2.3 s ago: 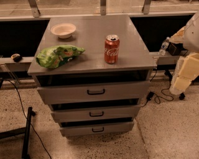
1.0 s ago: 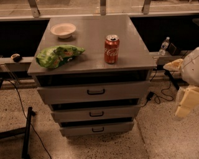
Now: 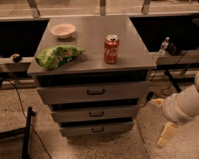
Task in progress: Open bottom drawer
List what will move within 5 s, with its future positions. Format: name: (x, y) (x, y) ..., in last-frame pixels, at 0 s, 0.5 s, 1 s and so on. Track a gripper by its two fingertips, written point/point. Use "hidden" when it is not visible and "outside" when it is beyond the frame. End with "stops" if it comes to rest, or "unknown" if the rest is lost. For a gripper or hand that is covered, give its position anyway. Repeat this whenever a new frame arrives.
white robot gripper with yellow fingers: (150, 101)/(159, 147) (144, 104)/(152, 149) (138, 108)/(145, 150) (131, 111)/(137, 152) (126, 113)/(134, 154) (122, 117)/(128, 154) (117, 118)/(123, 152) (117, 119)/(123, 151) (116, 121)/(122, 150) (115, 122)/(120, 149) (115, 121)/(119, 147)

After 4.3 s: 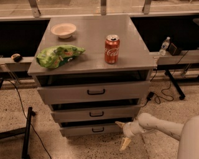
grey drawer with black handle: (97, 128) (97, 128) (97, 128) (97, 128) (97, 128) (97, 130) (97, 132) stops
white robot gripper with yellow fingers: (115, 122)/(121, 150) (115, 121)/(119, 148) (114, 121)/(117, 145) (113, 120)/(115, 143) (113, 121)/(112, 139) (109, 128)/(111, 141) (108, 135)/(110, 145) (107, 136)/(112, 151) (110, 125)/(117, 154) (109, 124)/(114, 150) (109, 127)/(113, 150)

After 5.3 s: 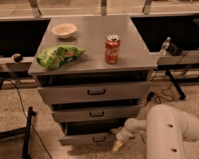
grey drawer with black handle: (98, 133) (98, 135) (98, 137) (98, 137) (98, 137) (98, 137) (98, 137) (98, 137) (98, 138) (98, 139) (98, 140)
white robot gripper with yellow fingers: (110, 130)/(113, 151) (111, 136)/(115, 155) (113, 141)/(117, 158) (112, 135)/(116, 156) (110, 132)/(112, 144) (107, 133)/(107, 136) (104, 133)/(104, 135) (104, 137)/(105, 139) (105, 139)/(105, 141) (106, 140)/(106, 143) (107, 142)/(107, 144)

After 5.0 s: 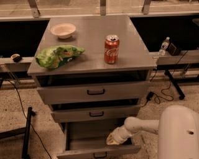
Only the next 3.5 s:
white robot gripper with yellow fingers: (107, 142)/(107, 144) (106, 140)/(107, 143) (106, 139)/(107, 141) (106, 140)/(107, 142) (107, 145)/(108, 147) (109, 151)/(110, 153) (112, 154)/(113, 156) (113, 153)/(115, 156)

